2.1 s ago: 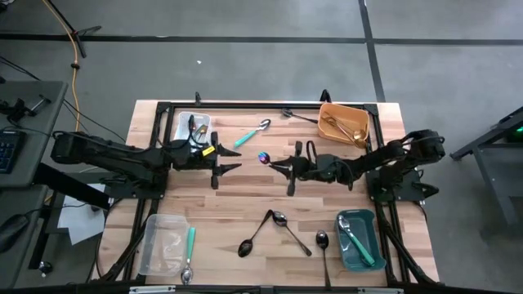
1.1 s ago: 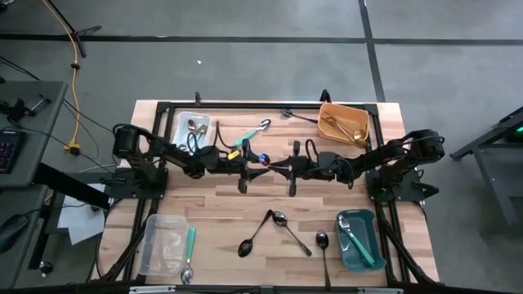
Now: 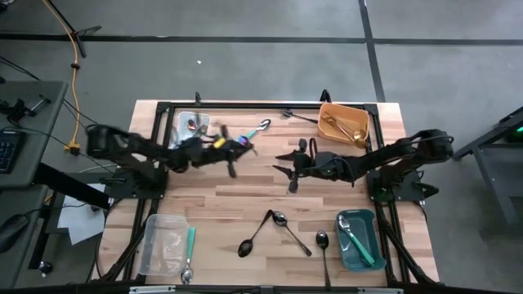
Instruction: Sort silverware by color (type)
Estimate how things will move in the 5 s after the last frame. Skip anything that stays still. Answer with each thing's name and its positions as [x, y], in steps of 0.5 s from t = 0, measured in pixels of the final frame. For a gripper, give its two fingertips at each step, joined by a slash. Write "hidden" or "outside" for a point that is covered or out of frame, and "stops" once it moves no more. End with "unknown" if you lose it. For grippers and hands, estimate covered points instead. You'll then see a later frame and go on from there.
iridescent rainbow spoon: [248, 146] [226, 147] [226, 161] [226, 163] [227, 163] [204, 147] [193, 140] [192, 140] [192, 140] hidden [192, 138]
robot's left gripper: [253, 145]/[253, 145] [231, 146]/[231, 146] [231, 160]/[231, 161] [231, 162]/[231, 163] [232, 162]/[232, 163] [212, 125]/[212, 125] [187, 130]/[188, 130] [193, 136]/[193, 136] [193, 124]/[198, 128] [231, 124]/[236, 132] [240, 148]/[242, 158]
robot's right gripper: [273, 165]/[275, 158] [275, 161]/[278, 153] [295, 156]/[296, 148] [278, 165]/[279, 157] stops

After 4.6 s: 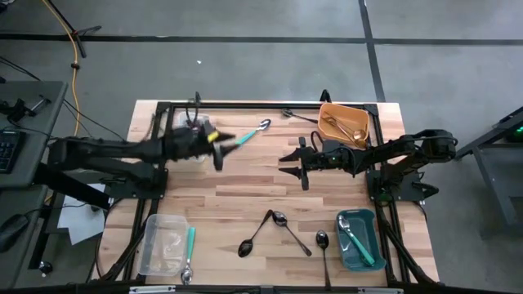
teal-handled spoon: [253, 133] [253, 133] [253, 133] [253, 133] [253, 133] [248, 126] [246, 132] [238, 147] [237, 147] [247, 154] [261, 165]
robot's left gripper: [236, 136]/[239, 144] [240, 149]/[243, 159] [242, 146]/[246, 155] [248, 125]/[253, 131] [244, 132]/[250, 138] [241, 132]/[242, 133] [245, 135]/[246, 136] [236, 148]/[237, 150] [236, 148]/[236, 150] [250, 157]/[250, 159] [261, 167]/[262, 169]
robot's right gripper: [278, 168]/[278, 161] [278, 167]/[278, 159] [278, 168]/[278, 160] [278, 168]/[278, 160] [278, 168]/[278, 160] [278, 169]/[278, 161] [278, 169]/[278, 161] [278, 165]/[277, 157] [278, 165]/[277, 157] [264, 171]/[264, 163] [260, 171]/[260, 163]

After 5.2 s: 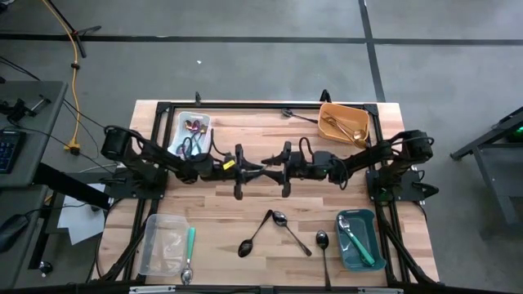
teal-handled spoon: [265, 167] [268, 167] [271, 169] [284, 188] [308, 217] [327, 228] [346, 238] [357, 245] stops
robot's left gripper: [265, 169]/[265, 172] [266, 168]/[266, 172] [244, 151]/[246, 161] [233, 153]/[233, 164] stops
robot's right gripper: [260, 170]/[260, 162] [260, 168]/[260, 166] [267, 167]/[267, 165] [273, 198]/[273, 196] [335, 231]/[336, 229] [349, 234]/[350, 233] [352, 239]/[356, 236] [333, 245]/[337, 241] [311, 265]/[315, 261] [320, 257]/[325, 255] [324, 257]/[329, 255]

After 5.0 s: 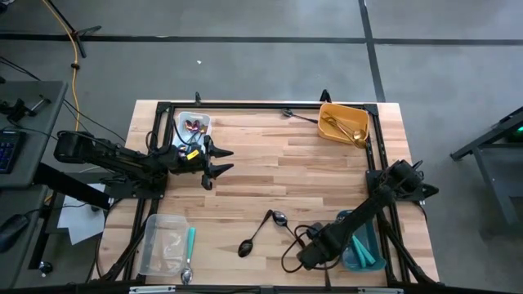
black spoon: [324, 257] [325, 257] [323, 256] [320, 255] [317, 254] [313, 251] [309, 237] [309, 219] stops
robot's right gripper: [324, 257]/[329, 255] [324, 252]/[329, 250] [317, 250]/[322, 247] [315, 251]/[320, 248] [318, 246]/[323, 243] [313, 243]/[317, 240] [309, 227]/[313, 224] [310, 204]/[313, 201] [308, 191]/[311, 187] [308, 186]/[311, 182] [310, 186]/[312, 181]

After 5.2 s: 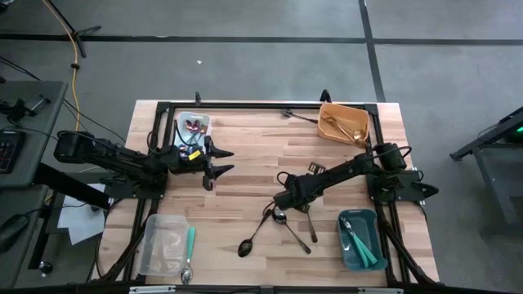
robot's right gripper: [310, 186]/[312, 181] [310, 184]/[312, 179] [304, 191]/[307, 187] [302, 201]/[305, 198] [304, 210]/[308, 207] [308, 209]/[312, 206] [309, 210]/[313, 207] [311, 210]/[314, 208] [311, 208]/[311, 208] [311, 207]/[311, 207] [302, 195]/[302, 195]

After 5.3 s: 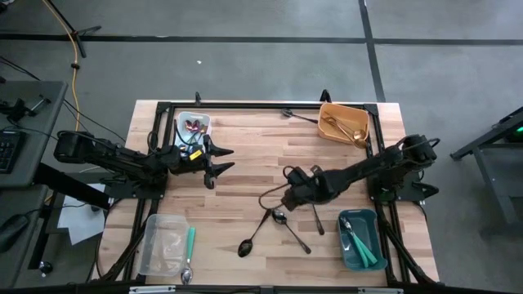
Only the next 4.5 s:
black spoon: [315, 210] [315, 210] [315, 210] [315, 210] [299, 195] [284, 180] [268, 165] [259, 168] [259, 168] [250, 159]
robot's left gripper: [234, 153]/[235, 163] [234, 153]/[235, 164] [234, 153]/[235, 164] [234, 153]/[235, 163] [231, 151]/[230, 162] [225, 156]/[223, 168] [239, 157]/[238, 168] [258, 166]/[258, 176] [269, 175]/[269, 184] [265, 171]/[265, 171]
robot's right gripper: [292, 186]/[292, 186] [311, 202]/[313, 201] [308, 204]/[317, 200] [310, 204]/[315, 201] [307, 187]/[308, 186] [288, 174]/[288, 173] [265, 166]/[265, 165] [255, 170]/[255, 169] [255, 170]/[255, 170] [257, 168]/[258, 164]

